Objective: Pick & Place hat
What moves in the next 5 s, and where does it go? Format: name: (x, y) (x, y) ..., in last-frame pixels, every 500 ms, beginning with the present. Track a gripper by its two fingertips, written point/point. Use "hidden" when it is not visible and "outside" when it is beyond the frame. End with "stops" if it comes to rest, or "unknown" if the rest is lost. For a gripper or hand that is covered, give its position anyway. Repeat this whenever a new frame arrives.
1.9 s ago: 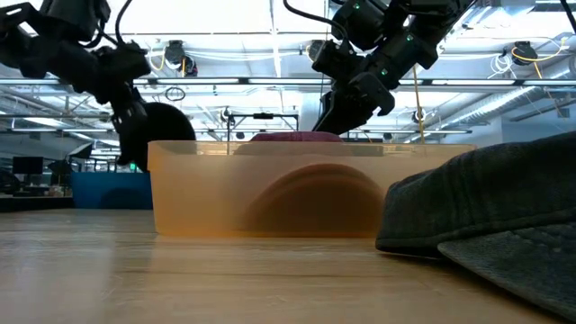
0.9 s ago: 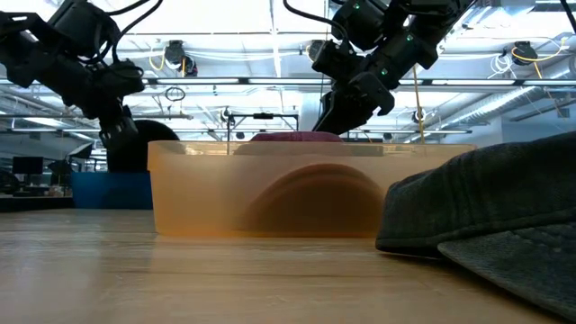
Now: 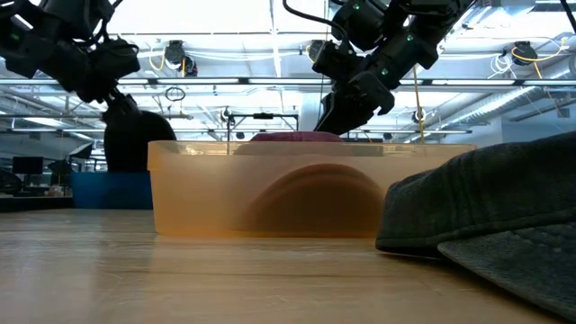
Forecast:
black cap: (141, 150) (136, 164) (132, 172) (132, 172) (133, 177) (133, 181) stops
robot's left gripper: (123, 94)/(137, 113) (133, 86)/(150, 100) (152, 101)/(168, 100) (138, 114)/(154, 114) (127, 158)/(143, 165) (125, 163)/(140, 169) (138, 147)/(153, 149) (136, 168)/(154, 171) (133, 186)/(150, 190) (138, 142)/(155, 141) (203, 85)/(208, 71)
robot's right gripper: (314, 142)/(312, 142) (314, 142)/(312, 142) (314, 142)/(312, 142) (313, 141)/(311, 141) (313, 141)/(311, 141) (314, 142)/(312, 142) (313, 141)/(311, 141) (313, 141)/(311, 141) (314, 142)/(312, 142) (317, 144)/(315, 145) (325, 129)/(325, 130)

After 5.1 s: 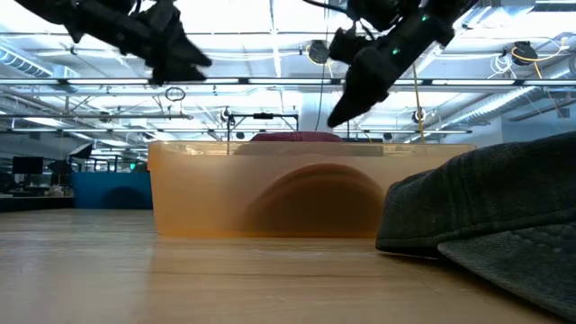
robot's left gripper: (208, 78)/(212, 65) (219, 52)/(220, 35) (222, 55)/(223, 47) (221, 55)/(221, 54) (220, 59)/(220, 58) (220, 58)/(220, 58) stops
robot's right gripper: (330, 124)/(330, 125) (380, 128)/(383, 128) (397, 142)/(401, 142) (426, 178)/(429, 176) (430, 176)/(434, 174) (441, 185)/(444, 183) (443, 188)/(444, 187) (427, 169)/(427, 169) (388, 142)/(389, 143) (382, 149)/(381, 151) (377, 164)/(374, 165)

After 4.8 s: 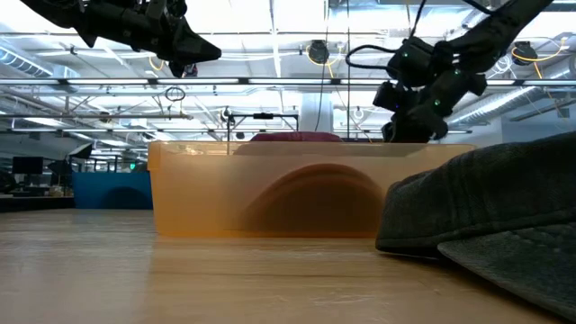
tan cap: hidden hidden hidden (349, 172) (340, 85) (334, 60) (320, 102) (311, 142) (306, 151) (302, 160) (301, 162)
robot's left gripper: (222, 54)/(222, 54) (222, 55)/(222, 53) (222, 56)/(222, 54) (222, 55)/(222, 54) (223, 55)/(223, 55) (223, 56)/(223, 54) (224, 50)/(224, 48) (224, 52)/(224, 50) (224, 52)/(224, 50) (211, 19)/(208, 16) (243, 69)/(237, 66)
robot's right gripper: (376, 161)/(373, 162) (376, 174)/(375, 174) (374, 183)/(373, 183) (363, 142)/(363, 142) (347, 61)/(347, 61) (326, 27)/(326, 27) (327, 54)/(327, 54) (304, 128)/(304, 129) (312, 114)/(306, 120) (320, 55)/(312, 67) (343, 123)/(340, 125)

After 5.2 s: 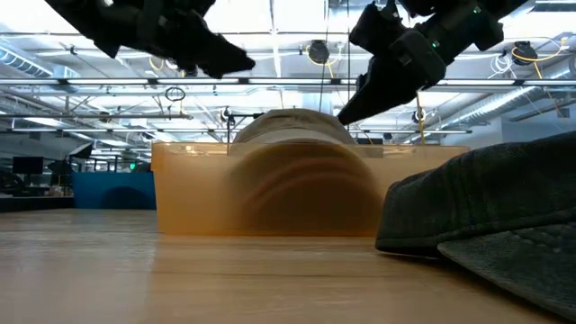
robot's left gripper: (256, 63)/(247, 56) (272, 102)/(261, 95) (270, 111)/(259, 102) (271, 134)/(263, 127) (270, 136)/(263, 127) (265, 141)/(257, 133) (255, 123)/(245, 114) (270, 99)/(263, 94) (275, 87)/(271, 77) (266, 110)/(261, 98) (270, 114)/(262, 100)
robot's right gripper: (341, 120)/(338, 123) (330, 113)/(327, 115) (335, 117)/(328, 120) (330, 120)/(321, 123) (328, 131)/(321, 132) (336, 144)/(336, 144) (353, 130)/(353, 130) stops

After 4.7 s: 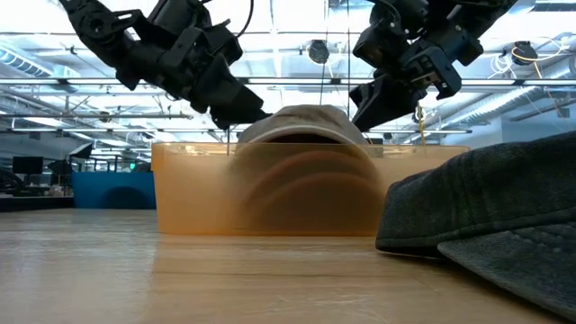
robot's left gripper: (269, 117)/(263, 105) (269, 116)/(262, 102) (270, 116)/(263, 104) (282, 131)/(277, 120) (276, 137)/(272, 133) (263, 136)/(263, 136) (259, 140)/(257, 135) (258, 143)/(255, 138) (264, 99)/(262, 93) (264, 94)/(264, 89) (241, 43)/(239, 36)
robot's right gripper: (352, 128)/(352, 128) (352, 128)/(352, 128) (352, 128)/(352, 128) (352, 131)/(351, 131) (355, 136)/(354, 137) (363, 129)/(363, 129) (375, 132)/(375, 132) (375, 132)/(375, 132) (353, 78)/(348, 82) (307, 78)/(301, 83) (309, 153)/(299, 153)

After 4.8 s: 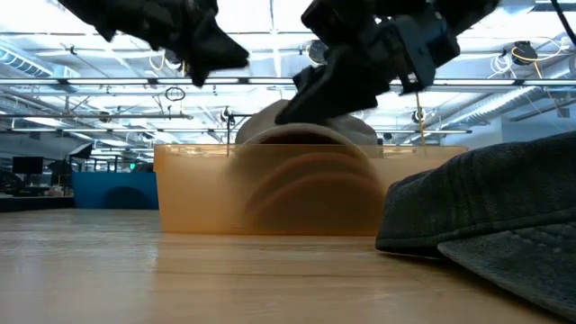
robot's left gripper: (251, 63)/(251, 57) (238, 37)/(238, 30) (238, 36)/(238, 29) outside outside outside outside outside outside outside outside
robot's right gripper: (292, 122)/(283, 125) (316, 163)/(306, 163) (314, 157)/(304, 156) (326, 35)/(312, 45) (367, 15)/(350, 29) outside outside outside outside stops

